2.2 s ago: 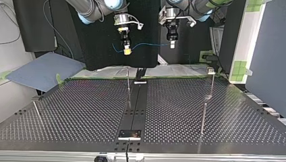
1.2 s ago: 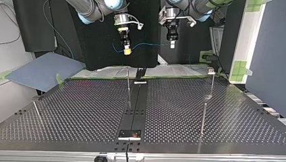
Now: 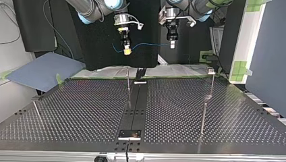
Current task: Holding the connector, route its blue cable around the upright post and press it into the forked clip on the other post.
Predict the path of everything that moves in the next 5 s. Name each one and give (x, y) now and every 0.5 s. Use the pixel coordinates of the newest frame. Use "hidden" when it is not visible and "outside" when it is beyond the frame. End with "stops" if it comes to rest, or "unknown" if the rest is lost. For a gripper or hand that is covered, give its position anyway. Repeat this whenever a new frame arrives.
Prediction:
thin blue cable: (154, 45) (156, 42) (158, 39) (158, 38) (157, 40) (154, 48) (150, 58) (152, 68) (159, 79) (166, 82) (175, 90)
robot's left gripper: (172, 47) (172, 47) (172, 47) (171, 43) (171, 40) (169, 52) (173, 56) (178, 64) (188, 70) (203, 82) (224, 94)
robot's right gripper: (128, 51) (131, 47) (137, 40) (137, 40) (137, 41) (126, 50) (114, 62) (113, 72) (118, 78) (124, 83) (130, 91)

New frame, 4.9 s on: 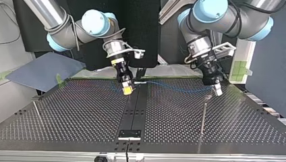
thin blue cable: (174, 89) (180, 95) (181, 111) (180, 112) (177, 111) (174, 111) (171, 111) (165, 108) (163, 105) (161, 104) (160, 95)
robot's left gripper: (219, 93) (230, 105) (233, 123) (231, 124) (220, 119) (213, 118) (212, 118) (209, 114) (207, 113) stops
robot's right gripper: (129, 89) (134, 98) (131, 113) (137, 111) (136, 110) (132, 109) (127, 104) (120, 96) (114, 91) (110, 85) (103, 76)

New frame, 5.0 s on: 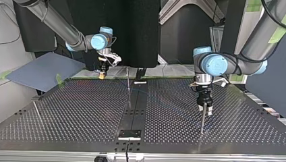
thin blue cable: (160, 95) (160, 84) (160, 78) (161, 75) (162, 75) (162, 75) (165, 75) (168, 74) (168, 74) (166, 75) (164, 76)
robot's right gripper: (103, 76) (102, 62) (104, 47) (105, 41) (108, 40) (108, 35) (109, 40) (107, 43) (105, 48) (100, 55) (95, 62)

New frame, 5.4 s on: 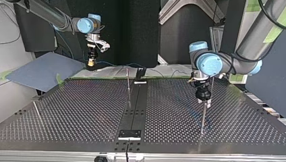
robot's left gripper: (205, 104) (209, 96) (216, 92) (231, 103) (247, 110) (217, 102) (214, 100) (222, 98) (226, 96) (220, 98) (208, 93)

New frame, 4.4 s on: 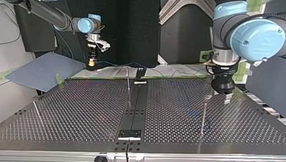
robot's left gripper: (223, 97) (210, 95) (194, 82) (180, 85) (177, 85) (177, 93) (176, 95) (184, 92) (185, 89) (192, 95) (190, 98)

